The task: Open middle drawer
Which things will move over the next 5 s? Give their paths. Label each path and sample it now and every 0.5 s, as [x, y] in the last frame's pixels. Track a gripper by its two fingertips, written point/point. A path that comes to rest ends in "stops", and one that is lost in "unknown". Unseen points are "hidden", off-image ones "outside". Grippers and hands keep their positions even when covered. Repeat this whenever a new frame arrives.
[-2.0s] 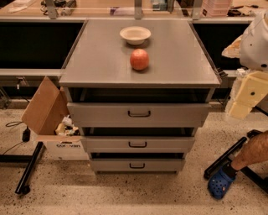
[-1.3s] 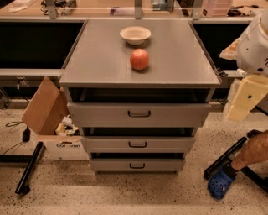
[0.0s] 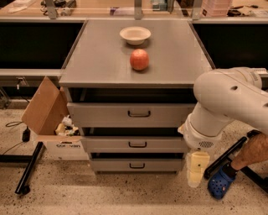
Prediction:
robot gripper: [178, 130]/[193, 186] [177, 132]/[191, 186] [173, 137]/[184, 187] [167, 143]/[176, 188] [162, 147]/[169, 187] [164, 144]/[170, 183] [165, 137]/[171, 175] [166, 134]/[171, 170] [167, 132]/[171, 167] [166, 134]/[169, 166] [165, 136]/[167, 163]

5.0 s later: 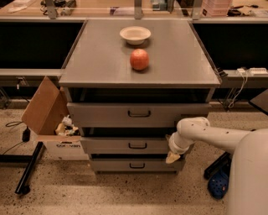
grey drawer with black handle: [138, 141] [138, 144] [138, 146] [138, 146] [138, 146] [138, 146] [138, 146] [138, 146] [138, 148] [137, 151] [138, 153]
robot gripper: [165, 136]/[167, 163] [166, 140]/[167, 153] [166, 144]/[167, 152] [166, 144]/[167, 152] [166, 142]/[168, 157] [165, 138]/[170, 164] [165, 135]/[171, 172] [163, 142]/[170, 177] [162, 147]/[167, 171] [162, 152]/[165, 166] [162, 156]/[165, 166]

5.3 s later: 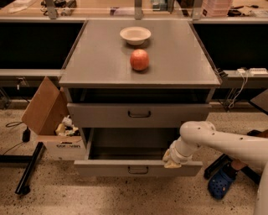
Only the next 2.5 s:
robot gripper: [163, 159]/[165, 166] [163, 161]/[164, 168] [162, 163]/[164, 170] [162, 164]/[164, 172] [162, 165]/[164, 173] [163, 156]/[173, 185]

